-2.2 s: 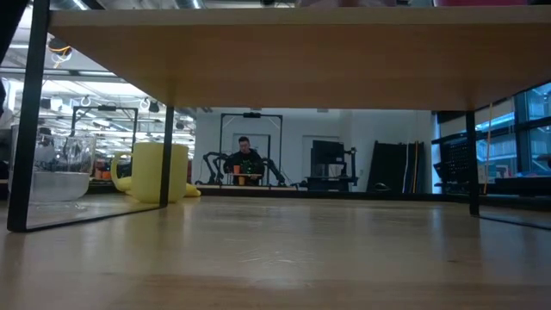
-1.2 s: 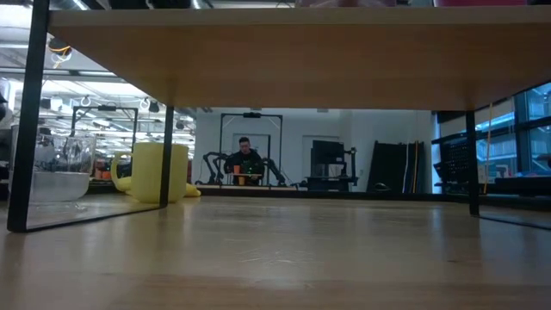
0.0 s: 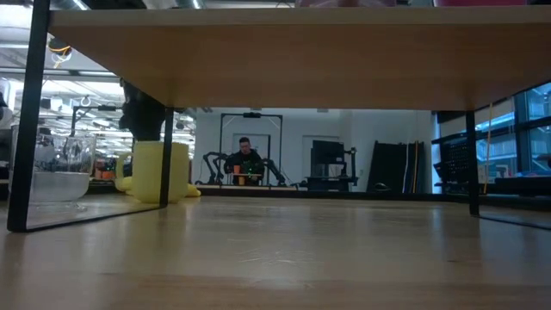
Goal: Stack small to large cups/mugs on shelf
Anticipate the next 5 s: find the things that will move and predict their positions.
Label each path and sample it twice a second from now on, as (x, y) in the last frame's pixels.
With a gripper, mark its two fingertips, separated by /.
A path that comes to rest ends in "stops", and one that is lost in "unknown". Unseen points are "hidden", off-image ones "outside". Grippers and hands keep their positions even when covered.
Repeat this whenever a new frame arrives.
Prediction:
yellow mug: (158, 171) (164, 91) (171, 12) hidden (120, 119) (110, 148) (101, 171) (103, 171) (106, 171) (113, 171) (119, 171)
left gripper: (155, 164)/(146, 164) (158, 84)/(151, 84) (156, 29)/(149, 29) (135, 77)/(128, 77) (113, 112)/(106, 112) (101, 140)/(94, 140) (89, 161)/(82, 161) (76, 159)/(69, 158) (69, 157)/(61, 156) (83, 160)/(74, 159) (96, 162)/(88, 162)

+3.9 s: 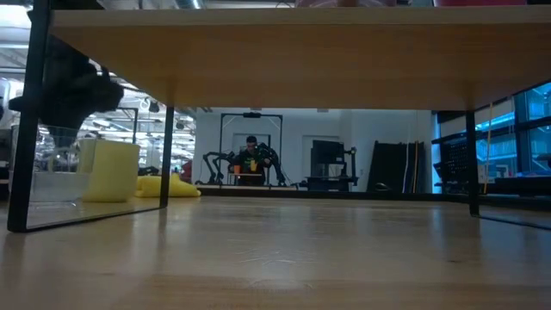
yellow mug: (105, 171) (111, 171) (118, 171) (125, 164) (133, 128) (163, 67) (210, 4) (258, 3) (254, 3) (260, 3) (261, 3)
translucent pink cup: (346, 3) (346, 3) (346, 3) (346, 3) (346, 3) (346, 3) (346, 3) (346, 3) (349, 3) (368, 3) (393, 3)
left gripper: (66, 157)/(59, 156) (80, 159)/(72, 159) (93, 162)/(85, 161) (106, 157)/(98, 157) (116, 122)/(109, 123) outside outside outside outside outside outside

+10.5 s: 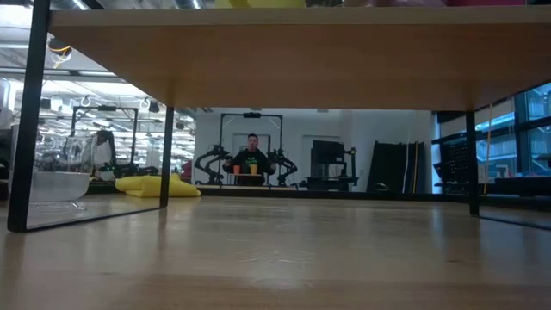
translucent pink cup: (395, 3) (395, 3) (395, 3) (391, 3) (378, 3) (370, 3) stops

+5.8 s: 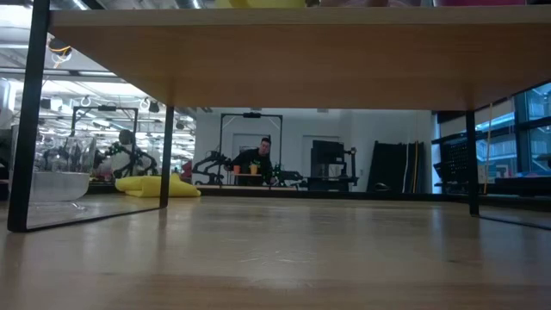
left gripper: outside outside outside outside outside outside outside (47, 101)/(34, 101) (51, 110)/(36, 114) (54, 119)/(37, 125) (57, 134)/(41, 137)

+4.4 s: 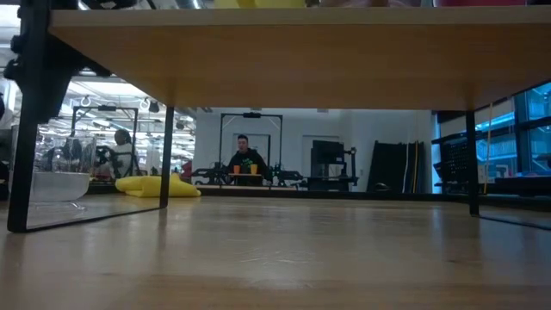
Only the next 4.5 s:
clear glass cup: (53, 170) (53, 170) (55, 168) (65, 156) (75, 121) hidden hidden hidden (155, 3) (155, 3)
left gripper: (53, 117)/(37, 124) (57, 130)/(40, 133) (61, 146)/(49, 151) (68, 142)/(61, 143) (79, 104)/(73, 105) outside outside outside outside outside

